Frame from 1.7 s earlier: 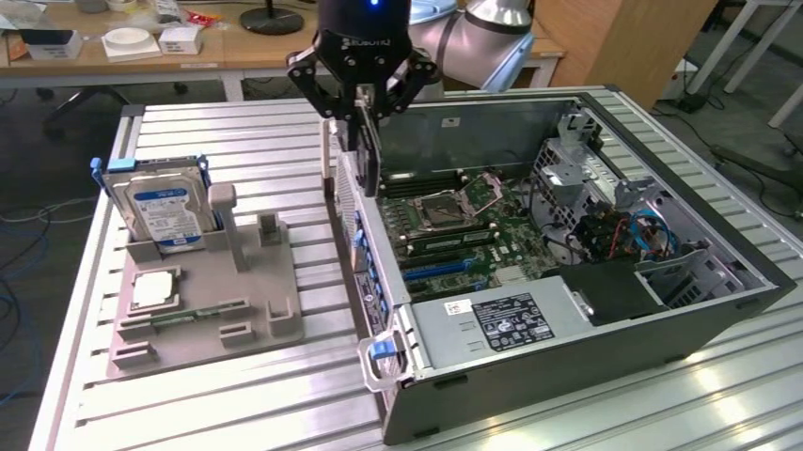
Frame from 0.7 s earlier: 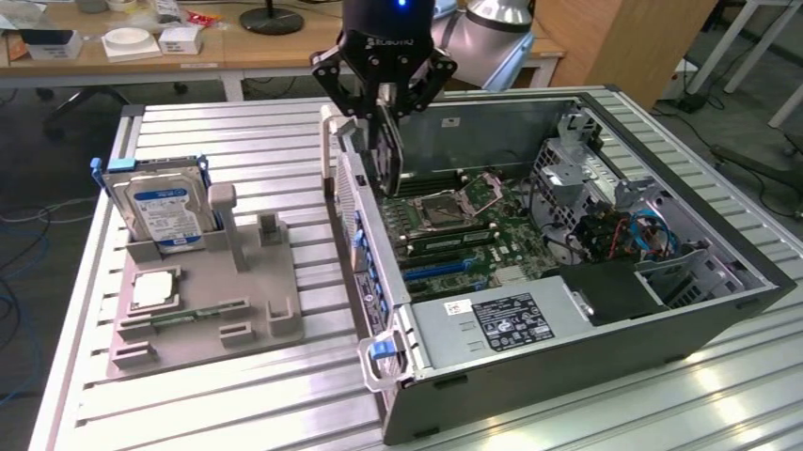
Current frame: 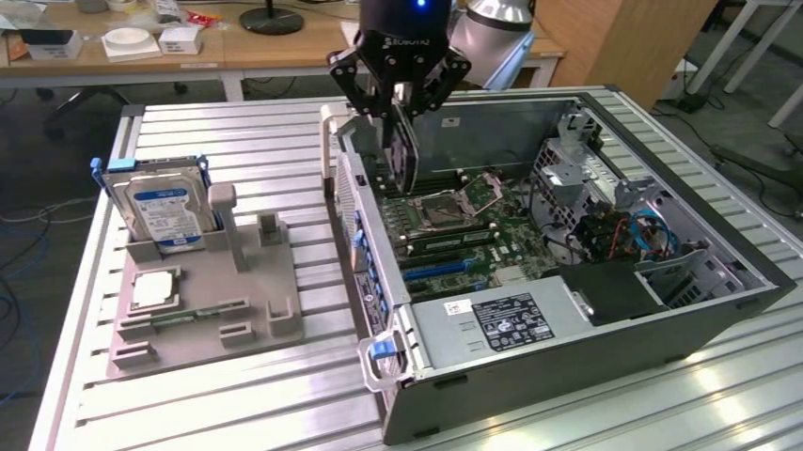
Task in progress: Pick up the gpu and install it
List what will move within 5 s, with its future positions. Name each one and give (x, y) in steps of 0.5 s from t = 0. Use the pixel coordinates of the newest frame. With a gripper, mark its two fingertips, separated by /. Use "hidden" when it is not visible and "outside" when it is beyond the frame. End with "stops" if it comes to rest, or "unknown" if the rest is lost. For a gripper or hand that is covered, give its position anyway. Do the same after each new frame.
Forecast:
graphics card: (403, 143) (414, 141) (425, 140) (438, 139) (450, 138) (460, 137) (470, 135) (481, 134) (491, 133) (502, 132) (511, 130)
gripper: (401, 145)/(385, 146) (410, 144)/(395, 145) (423, 142)/(408, 144) (433, 141)/(417, 143) (444, 140)/(429, 142) (454, 139)/(440, 141) (465, 138)/(450, 139) (475, 137)/(461, 138) (486, 136)/(472, 137) (498, 135)/(484, 136) (509, 133)/(495, 135)

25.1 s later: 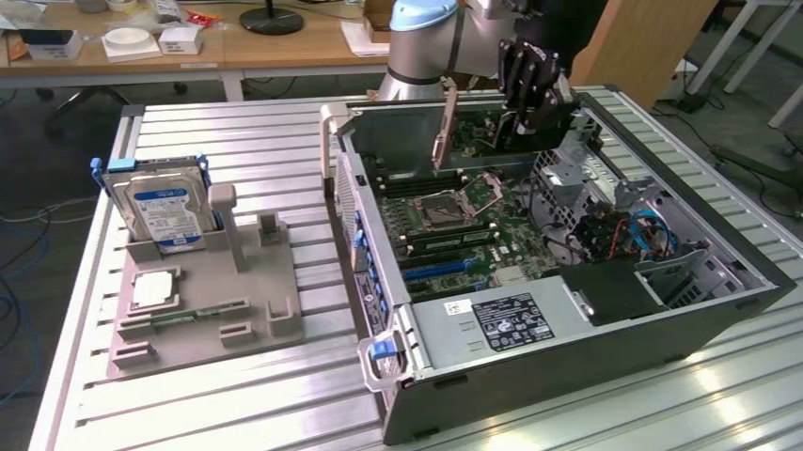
graphics card: (507, 127) (506, 127) (505, 128) (503, 130) (496, 134) (490, 139) (485, 144) (483, 150) (484, 156) (482, 160) (479, 164)
gripper: (507, 137)/(513, 147) (506, 137)/(513, 147) (506, 138)/(512, 147) (503, 139)/(509, 148) (498, 143)/(504, 152) (492, 146)/(497, 156) (486, 151)/(491, 161) (484, 158)/(490, 168) (485, 164)/(490, 174) (485, 171)/(490, 181) (482, 175)/(488, 185)

